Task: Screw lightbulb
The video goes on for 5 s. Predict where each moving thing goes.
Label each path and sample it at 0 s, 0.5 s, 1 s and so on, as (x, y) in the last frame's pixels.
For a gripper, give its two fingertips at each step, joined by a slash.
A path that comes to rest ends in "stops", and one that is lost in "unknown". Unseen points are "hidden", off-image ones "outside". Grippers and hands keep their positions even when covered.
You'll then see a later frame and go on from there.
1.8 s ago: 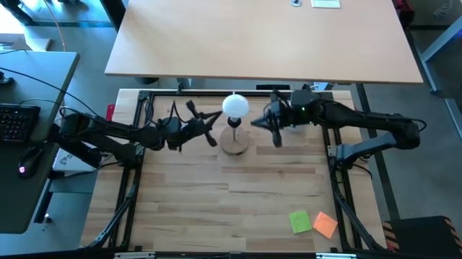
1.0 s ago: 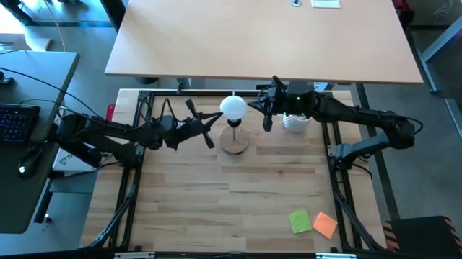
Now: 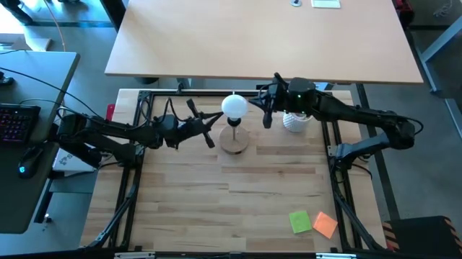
robot's left gripper: (223, 112)/(223, 112) (218, 102)/(218, 102) (221, 112)/(221, 112) (221, 107)/(221, 107) (214, 98)/(214, 98) (220, 109)/(220, 109) (214, 98)/(214, 98) (220, 112)/(220, 112) (214, 99)/(214, 99) (219, 111)/(219, 111) (217, 105)/(217, 105)
robot's right gripper: (249, 100)/(249, 100) (246, 117)/(246, 117) (250, 100)/(250, 100) (246, 101)/(246, 101) (248, 117)/(248, 117) (245, 96)/(245, 96) (246, 117)/(246, 117) (247, 95)/(247, 95) (244, 116)/(244, 116) (247, 99)/(248, 99) (244, 108)/(244, 108)

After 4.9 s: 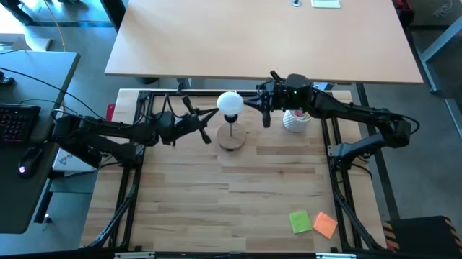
robot's left gripper: (219, 108)/(219, 108) (212, 101)/(212, 101) (219, 110)/(219, 110) (215, 101)/(215, 101) (218, 109)/(218, 109) (217, 102)/(217, 102) (217, 100)/(217, 100) (214, 96)/(214, 96) (219, 109)/(219, 109) (217, 103)/(217, 103) (217, 101)/(217, 101)
robot's right gripper: (244, 103)/(244, 103) (246, 124)/(246, 124) (245, 101)/(245, 101) (243, 115)/(243, 115) (246, 98)/(246, 98) (243, 102)/(243, 102) (241, 108)/(241, 108) (242, 108)/(242, 108) (243, 96)/(243, 96) (243, 103)/(243, 103) (240, 119)/(240, 119)

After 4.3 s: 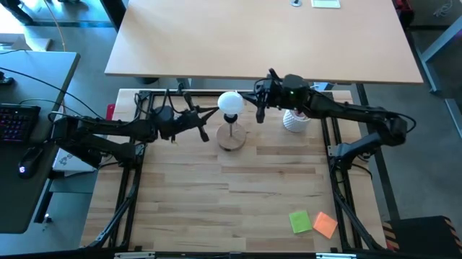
robot's right gripper: (241, 99)/(241, 99) (240, 114)/(240, 114) (246, 109)/(246, 109) (244, 98)/(244, 98) (244, 109)/(244, 109) (246, 118)/(246, 118) (246, 97)/(246, 97) (243, 100)/(243, 100) (240, 113)/(240, 113) (244, 112)/(244, 112) (246, 94)/(246, 94)

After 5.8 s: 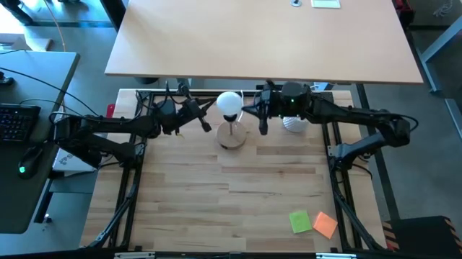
robot's right gripper: (243, 109)/(243, 109) (246, 114)/(246, 114) (249, 97)/(249, 97) (245, 104)/(245, 104) (244, 113)/(244, 113) (250, 95)/(250, 95) (245, 101)/(245, 101) (242, 114)/(242, 114) (250, 95)/(250, 95) (246, 97)/(246, 96) (242, 108)/(242, 108)

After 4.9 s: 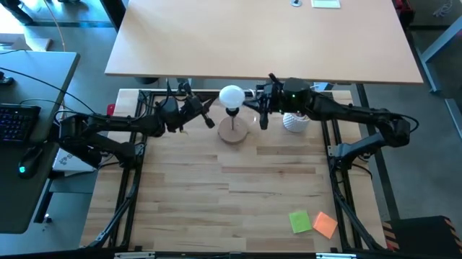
robot's left gripper: (220, 96)/(220, 96) (220, 100)/(220, 100) (222, 105)/(222, 105) (222, 100)/(222, 100) (223, 101)/(223, 101) (220, 111)/(220, 111) (211, 125)/(211, 125) (216, 130)/(216, 130) (228, 138)/(228, 138) (234, 142)/(234, 142) (235, 145)/(235, 145)
robot's right gripper: (243, 105)/(243, 105) (247, 112)/(247, 112) (251, 94)/(251, 94) (247, 101)/(247, 101) (249, 109)/(249, 109) (254, 119)/(254, 119) (253, 129)/(253, 129) (251, 143)/(251, 142) (245, 145)/(246, 136) (237, 135)/(240, 122) (238, 128)/(241, 113)

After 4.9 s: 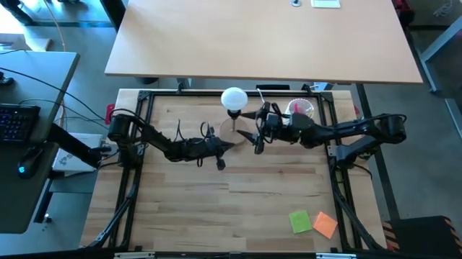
robot's left gripper: (234, 145)/(234, 145) (235, 145)/(235, 145) (235, 146)/(235, 146) (235, 146)/(235, 146) (235, 146)/(235, 146) (235, 146)/(235, 146) (235, 146)/(235, 146) (234, 142)/(234, 142) (227, 113)/(227, 113) (222, 103)/(222, 103) (214, 98)/(214, 98)
robot's right gripper: (237, 130)/(240, 115) (243, 122)/(248, 108) (244, 123)/(248, 108) (244, 123)/(248, 108) (244, 123)/(248, 109) (244, 123)/(249, 109) (244, 123)/(249, 109) (252, 115)/(252, 114) (250, 118)/(250, 118) (250, 117)/(250, 117) (256, 117)/(256, 117)

